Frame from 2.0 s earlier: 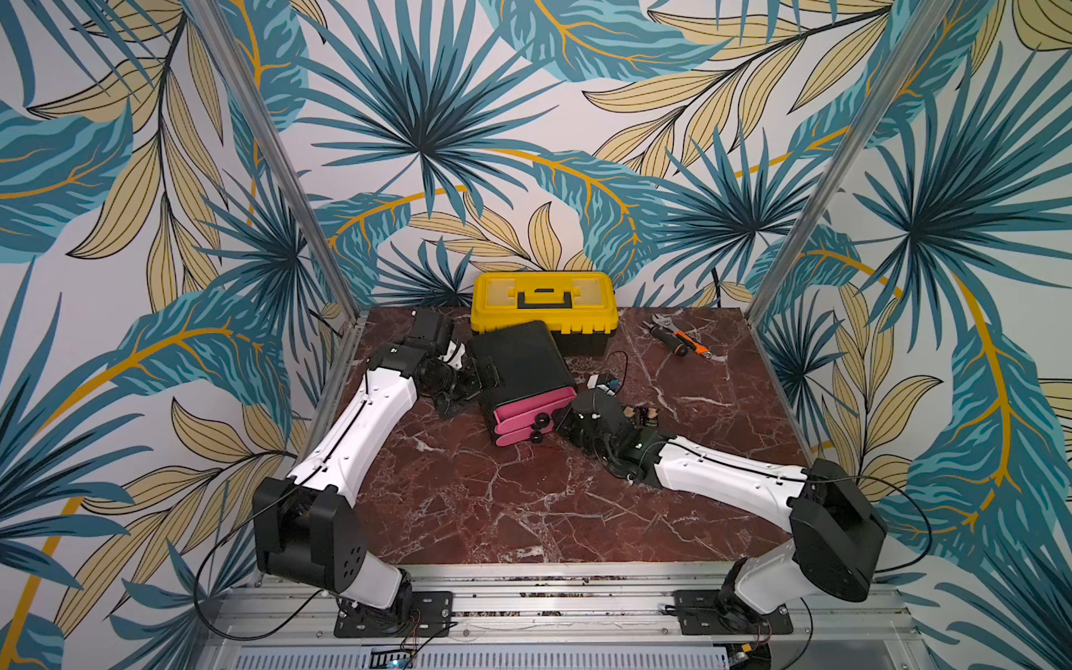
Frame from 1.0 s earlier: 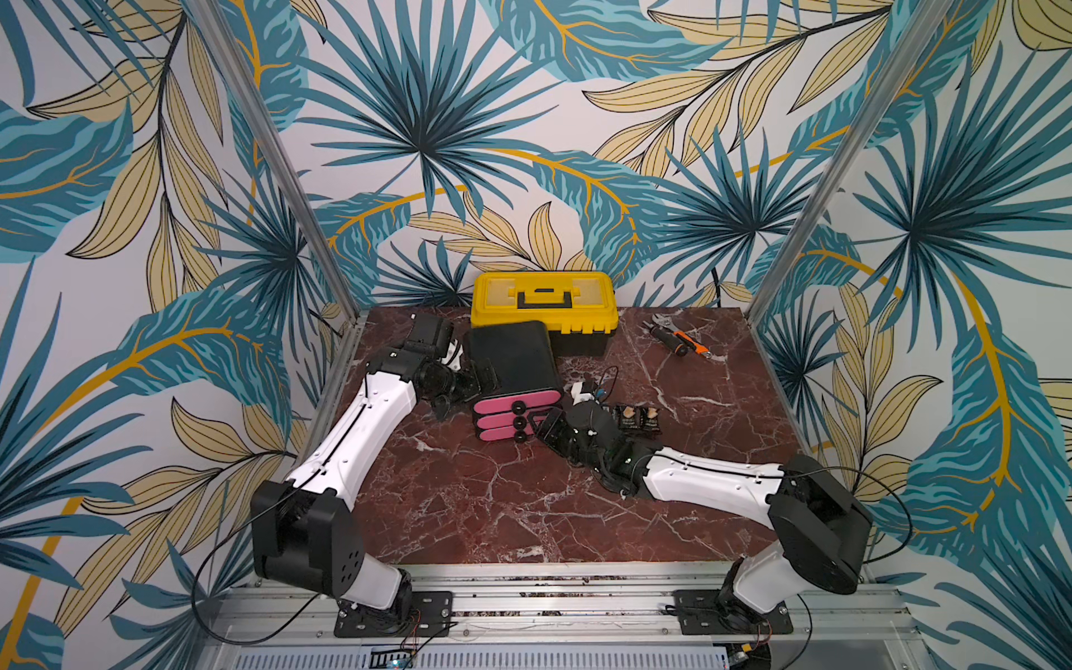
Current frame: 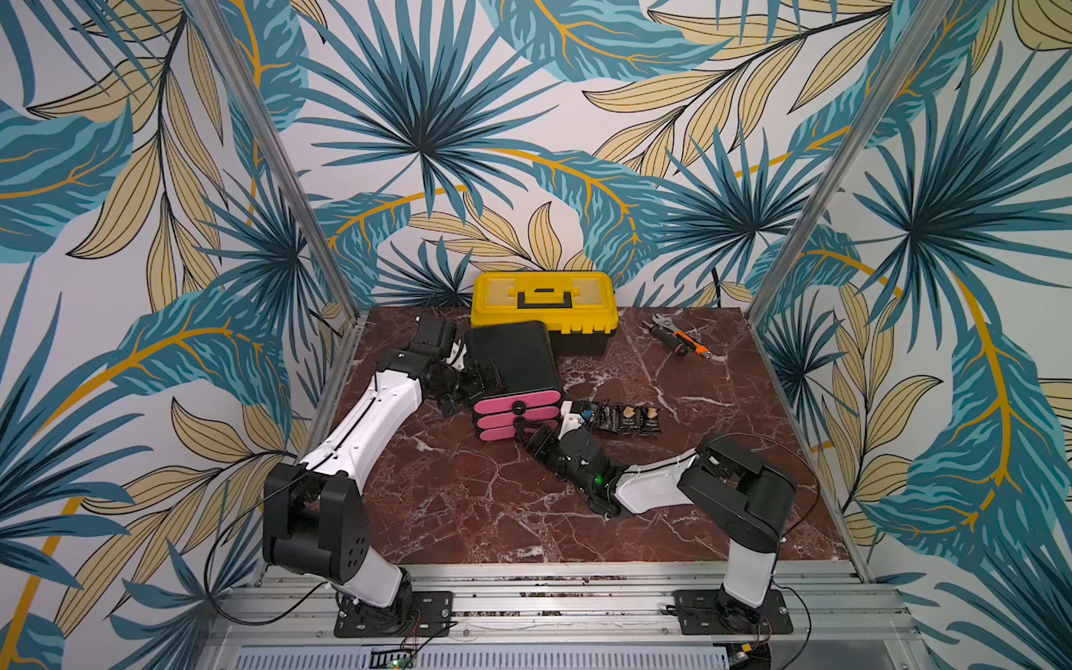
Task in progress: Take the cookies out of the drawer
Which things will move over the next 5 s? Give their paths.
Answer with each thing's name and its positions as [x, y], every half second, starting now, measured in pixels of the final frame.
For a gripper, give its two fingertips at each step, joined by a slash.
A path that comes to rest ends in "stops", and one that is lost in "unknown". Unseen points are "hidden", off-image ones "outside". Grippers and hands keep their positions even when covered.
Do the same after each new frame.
pink drawer with black knob: [514, 400] [514, 399] [514, 399] [514, 399] [514, 399] [514, 399] [514, 399] [515, 400] [516, 403] [517, 410] [521, 421]
left gripper: [499, 384]/[492, 368] [499, 386]/[492, 371] [499, 387]/[492, 372] [499, 387]/[492, 372] [499, 384]/[492, 369] [499, 384]/[492, 368] [499, 382]/[492, 367] [494, 380]/[487, 365] [480, 376]/[473, 360] [471, 375]/[465, 360] [468, 378]/[461, 363]
right gripper: [516, 435]/[528, 425] [511, 431]/[523, 422] [514, 436]/[525, 427] [528, 449]/[538, 438] [529, 439]/[543, 426] [520, 426]/[535, 417] [516, 421]/[529, 415] [518, 424]/[526, 419] [519, 432]/[528, 427] [521, 443]/[529, 438] [524, 458]/[532, 453]

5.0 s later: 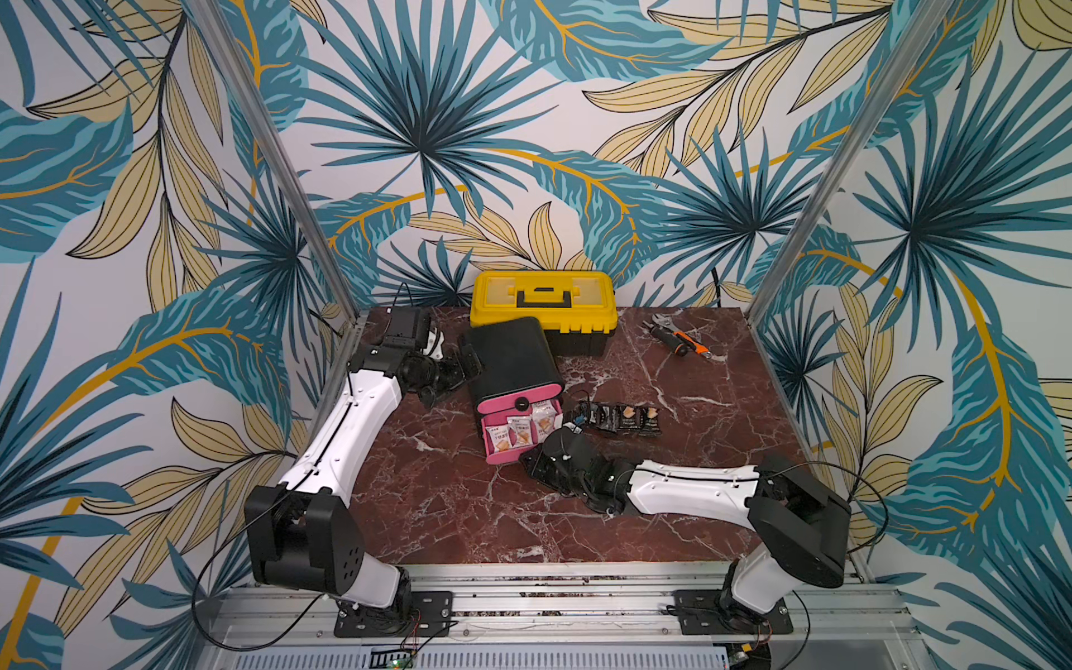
pink drawer with black knob: [521, 422] [524, 433] [527, 444] stops
white cookie packet: [521, 432] [525, 445] [529, 459] [529, 461] [529, 461] hidden hidden hidden hidden [590, 442] [590, 445]
white cookie packet: [544, 424] hidden hidden hidden hidden hidden hidden hidden [553, 452] stops
white cookie packet: [499, 439] [504, 453] [509, 467] stops
left gripper: [467, 379]/[461, 363] [467, 397]/[460, 382] [467, 416]/[459, 400] [469, 423]/[460, 405] [469, 423]/[461, 404] [469, 422]/[461, 404] [469, 416]/[459, 396] [478, 408]/[469, 388] [509, 393]/[499, 371] [517, 361]/[507, 341] [502, 354]/[492, 332]
right gripper: [524, 459]/[533, 454] [521, 458]/[528, 447] [518, 457]/[523, 440] [521, 466]/[521, 447] [523, 468]/[520, 449] [523, 464]/[521, 455] [524, 463]/[522, 454] [546, 458]/[544, 450] [594, 448]/[593, 440] [589, 444]/[588, 436] [586, 447]/[583, 431]

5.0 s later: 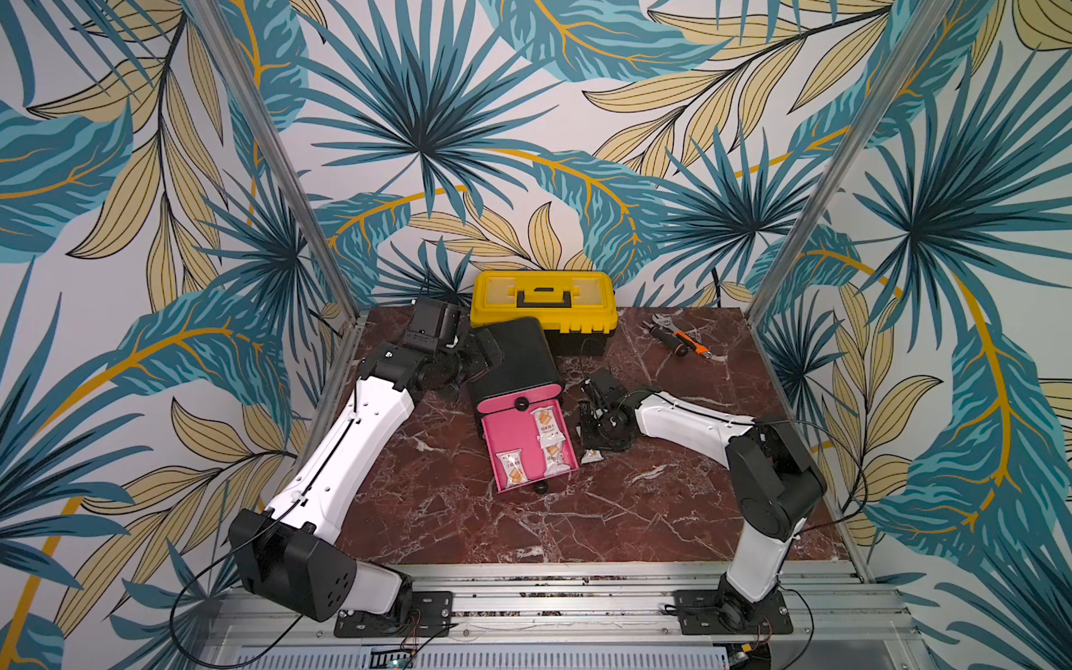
left gripper: [501, 353]/[491, 332] [485, 361]/[475, 339] [487, 363]/[477, 342] [496, 372]/[488, 352] [498, 375]/[489, 355] stops
right gripper: [586, 447]/[583, 430] [584, 435]/[584, 417] [554, 432]/[559, 415] [546, 435]/[551, 418] [546, 442]/[551, 425] [542, 441]/[547, 424] [541, 445]/[545, 428] [538, 456]/[537, 433] stops

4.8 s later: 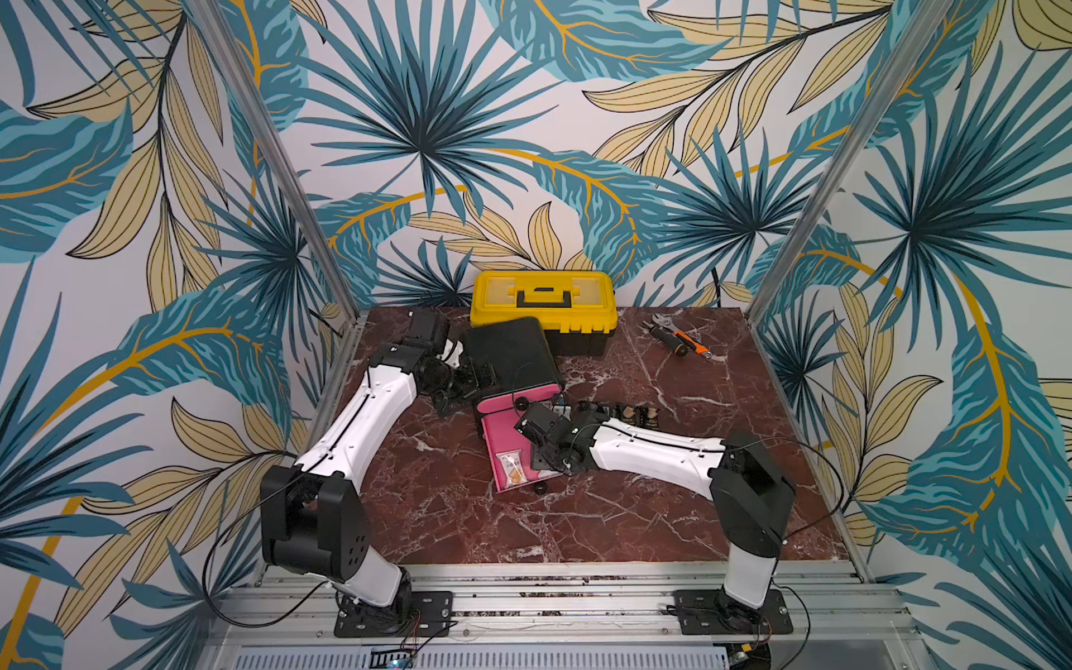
left gripper: [494, 382]/[486, 362] [494, 382]/[486, 362] [493, 380]/[485, 360] [492, 376]/[484, 355] [510, 370]/[501, 349] [523, 367]/[514, 346] [519, 360]/[510, 339] [504, 354]/[496, 334] [489, 354]/[480, 334] [483, 363]/[475, 342] [488, 371]/[480, 351]
right gripper: [534, 456]/[531, 435] [534, 452]/[532, 440] [536, 451]/[534, 442] [549, 454]/[547, 445] [595, 450]/[593, 442] [623, 445]/[621, 437] [616, 442]/[615, 433] [610, 442]/[609, 430] [603, 440]/[603, 422] [570, 445]/[571, 425] [535, 462]/[534, 441]

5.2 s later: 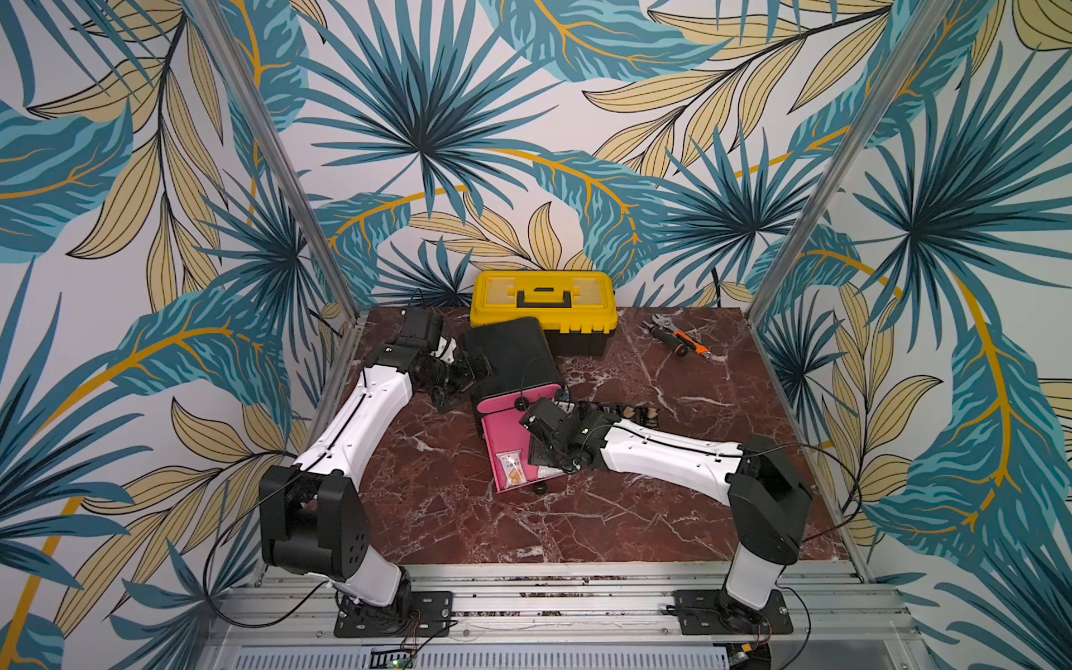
white cookie packet: [548, 456] hidden hidden hidden [606, 467] [630, 462] [655, 456] [651, 446] [638, 449] stops
left gripper: [489, 372]/[481, 352] [489, 378]/[481, 358] [486, 372]/[478, 352] [492, 367]/[484, 347] [513, 364]/[504, 342] [533, 356]/[525, 334] [552, 349]/[546, 325] [553, 344]/[546, 320] [538, 339]/[530, 317] [513, 342]/[505, 321] [485, 347]/[477, 328]
right gripper: [534, 462]/[533, 442] [536, 462]/[534, 450] [538, 461]/[536, 452] [549, 459]/[547, 451] [598, 467]/[596, 458] [625, 461]/[623, 453] [650, 454]/[648, 446] [647, 445]/[646, 436] [635, 446]/[633, 435] [594, 449]/[594, 434] [543, 452]/[544, 433]

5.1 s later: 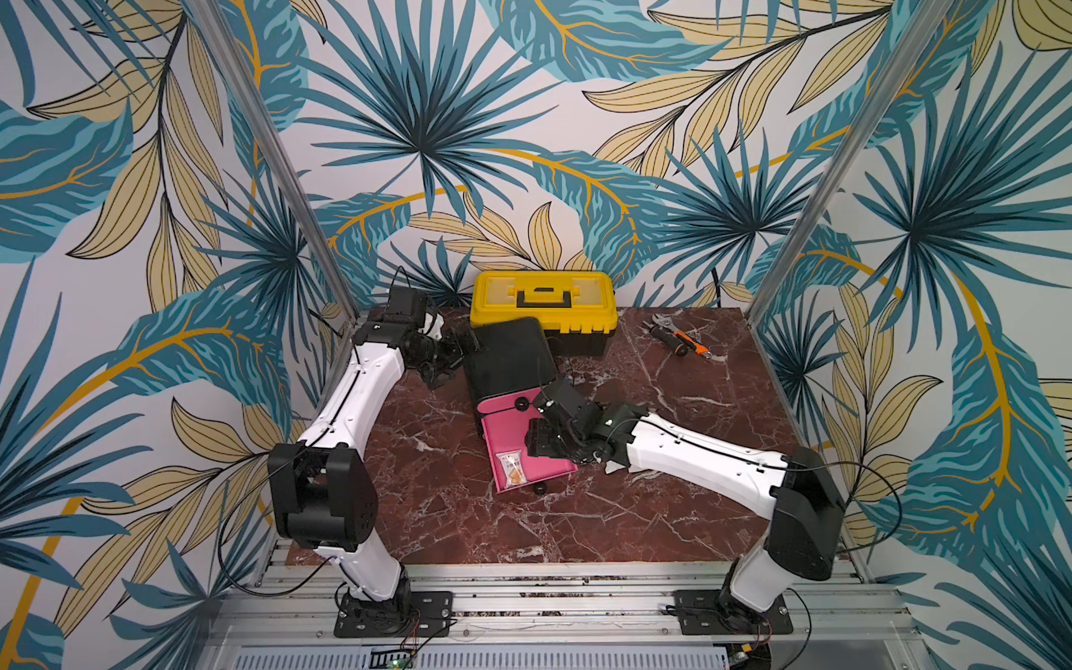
white cookie packet: [511, 467] hidden hidden hidden hidden hidden [655, 451] stops
left gripper: [477, 348]/[469, 330] [481, 352]/[472, 333] [485, 356]/[477, 337] [489, 358]/[481, 340] [491, 356]/[482, 337] [492, 352]/[484, 333] [494, 342]/[486, 323] [494, 345]/[486, 327] [492, 355]/[484, 337] [493, 366]/[485, 347] [494, 367]/[486, 348]
right gripper: [529, 452]/[531, 432] [511, 467]/[510, 447] [505, 476]/[502, 459] [514, 470]/[512, 461] [553, 457]/[552, 448] [633, 439]/[632, 430] [645, 447]/[643, 439] [643, 447]/[640, 430] [612, 456]/[613, 438] [566, 487]/[569, 471] [548, 489]/[551, 476]

